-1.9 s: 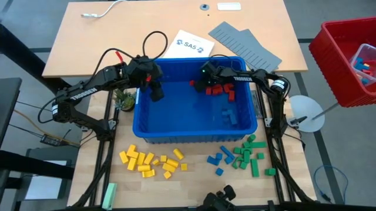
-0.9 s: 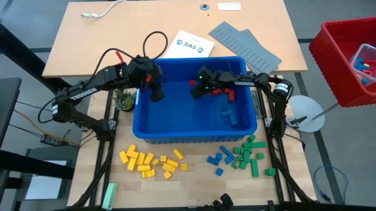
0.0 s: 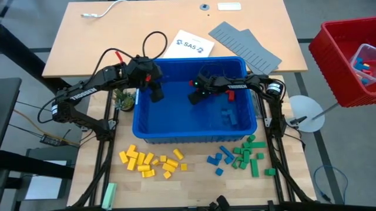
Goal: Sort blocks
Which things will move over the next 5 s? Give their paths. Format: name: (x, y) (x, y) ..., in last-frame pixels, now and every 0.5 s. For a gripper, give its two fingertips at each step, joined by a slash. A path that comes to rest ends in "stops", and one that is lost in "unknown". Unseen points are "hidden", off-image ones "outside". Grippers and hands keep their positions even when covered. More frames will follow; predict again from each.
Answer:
blue cube: hidden hidden (199, 97) (209, 137) hidden hidden hidden hidden hidden (228, 165) (228, 165)
robot's left gripper: (163, 75)/(165, 81) (162, 75)/(165, 82) (164, 74)/(166, 80) (163, 74)/(166, 80) (164, 74)/(166, 80) (163, 74)/(166, 80) (163, 74)/(166, 80) (163, 74)/(166, 80) (166, 72)/(169, 78) (169, 68)/(172, 74) (167, 66)/(170, 72)
robot's right gripper: (196, 96)/(200, 93) (197, 94)/(199, 93) (195, 91)/(196, 89) (210, 136)/(210, 132) (221, 168)/(221, 165) (223, 166)/(223, 163) (224, 167)/(225, 163) (227, 170)/(229, 161) (218, 138)/(220, 129) (215, 104)/(217, 96) (215, 100)/(216, 93)

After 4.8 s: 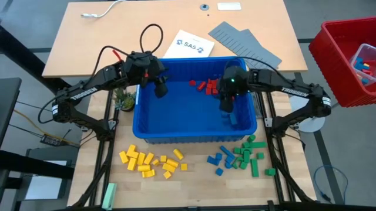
blue cube: (224, 113) (224, 113) (224, 113) (224, 113) hidden hidden (224, 113) (222, 135) (220, 156) hidden (208, 151)
robot's left gripper: (168, 68)/(171, 75) (166, 65)/(169, 71) (164, 58)/(167, 65) (165, 62)/(167, 69) (166, 63)/(168, 70) (166, 61)/(168, 68) (167, 61)/(169, 68) (166, 62)/(168, 68) (168, 58)/(171, 64) (170, 50)/(173, 57) (170, 48)/(174, 55)
robot's right gripper: (216, 97)/(217, 90) (213, 101)/(213, 95) (214, 98)/(215, 92) (223, 106)/(224, 99) (223, 111)/(224, 104) (222, 105)/(223, 101) (217, 101)/(218, 97) (225, 141)/(225, 137) (220, 159)/(221, 154) (218, 159)/(220, 153) (219, 163)/(221, 154)

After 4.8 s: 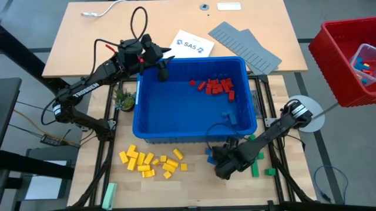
blue rectangular block: (233, 120) hidden hidden hidden hidden hidden hidden (224, 118) (224, 118) hidden hidden
small blue block: (225, 115) hidden hidden hidden hidden hidden hidden (211, 107) (211, 107) (211, 107) hidden
robot's left gripper: (170, 49)/(174, 55) (170, 47)/(174, 54) (170, 48)/(174, 54) (168, 56)/(171, 62) (172, 59)/(175, 66) stops
robot's right gripper: (219, 161)/(222, 152) (218, 153)/(219, 143) (218, 100)/(221, 90) (219, 103)/(219, 94) (227, 116)/(226, 109) (231, 115)/(229, 108) (228, 114)/(226, 107) (216, 103)/(215, 96) (228, 110)/(227, 104) (225, 125)/(223, 120) (209, 108)/(211, 105)

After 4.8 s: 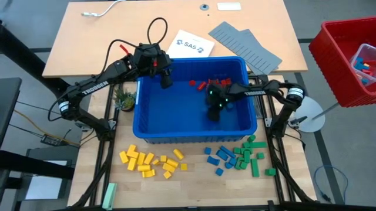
blue rectangular block: hidden hidden (203, 110) (201, 111) (201, 109) (201, 109) (202, 106) (203, 102) (207, 103) (219, 144) (220, 150)
robot's left gripper: (173, 60)/(175, 67) (173, 61)/(175, 67) (173, 61)/(175, 67) (173, 61)/(175, 67) (173, 61)/(175, 67) (172, 61)/(175, 68) (172, 62)/(175, 68) (174, 58)/(177, 64) (176, 50)/(180, 56) stops
robot's right gripper: (209, 115)/(210, 111) (216, 114)/(216, 110) (221, 132)/(219, 131) (206, 134)/(206, 134) (208, 110)/(208, 110) (204, 102)/(205, 100) (199, 111)/(201, 103) (199, 110)/(199, 106) (203, 102)/(204, 97) (222, 153)/(220, 149) (219, 153)/(219, 148)

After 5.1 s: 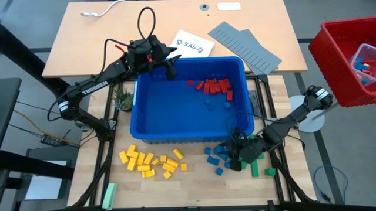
blue plastic bin: (192, 100) (192, 100) (192, 100) (192, 100) (192, 100) (192, 100) (190, 100) (179, 103) stops
blue cube: (228, 165) hidden hidden (244, 180) stops
blue rectangular block: (219, 149) hidden hidden (229, 165) stops
blue cube: (227, 105) (227, 105) (227, 105) (227, 105) (227, 105) (227, 105) (225, 105) (215, 105) stops
small blue block: (207, 103) (207, 103) (207, 103) (207, 103) (207, 103) (207, 103) (205, 103) (196, 103) stops
small blue block: (210, 108) (210, 108) (210, 108) (210, 108) (210, 108) (210, 108) (208, 108) (199, 108) stops
robot's left gripper: (176, 48)/(180, 54) (176, 48)/(180, 54) (176, 48)/(180, 54) (177, 46)/(181, 53) (177, 46)/(181, 52) (177, 48)/(181, 54) (174, 60)/(177, 66) (182, 74)/(184, 79) (193, 88)/(193, 94) (197, 97)/(195, 104) (196, 97)/(194, 104)
robot's right gripper: (219, 152)/(219, 147) (227, 169)/(226, 164) (222, 162)/(223, 157) (231, 169)/(231, 161) (225, 114)/(228, 107) (240, 81)/(245, 78) (242, 91)/(247, 89) (228, 91)/(232, 89) (229, 90)/(233, 87) stops

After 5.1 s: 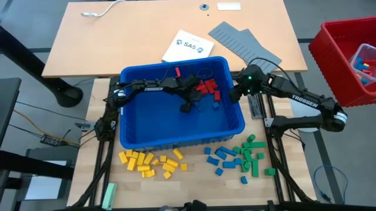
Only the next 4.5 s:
blue cube: (216, 105) (216, 105) (216, 105) (216, 105) hidden hidden hidden (211, 101) (220, 127) hidden
robot's left gripper: (197, 97)/(195, 104) (197, 90)/(196, 97) (196, 79)/(196, 88) (180, 70)/(180, 79) (164, 75)/(166, 84) (166, 81)/(168, 90) stops
robot's right gripper: (229, 90)/(233, 86) (230, 83)/(234, 79) (217, 92)/(220, 86) (203, 97)/(205, 91) (213, 109)/(214, 103) (216, 108)/(213, 100) (218, 110)/(216, 104) (211, 101)/(210, 96) (219, 126)/(219, 121) (234, 160)/(234, 155)

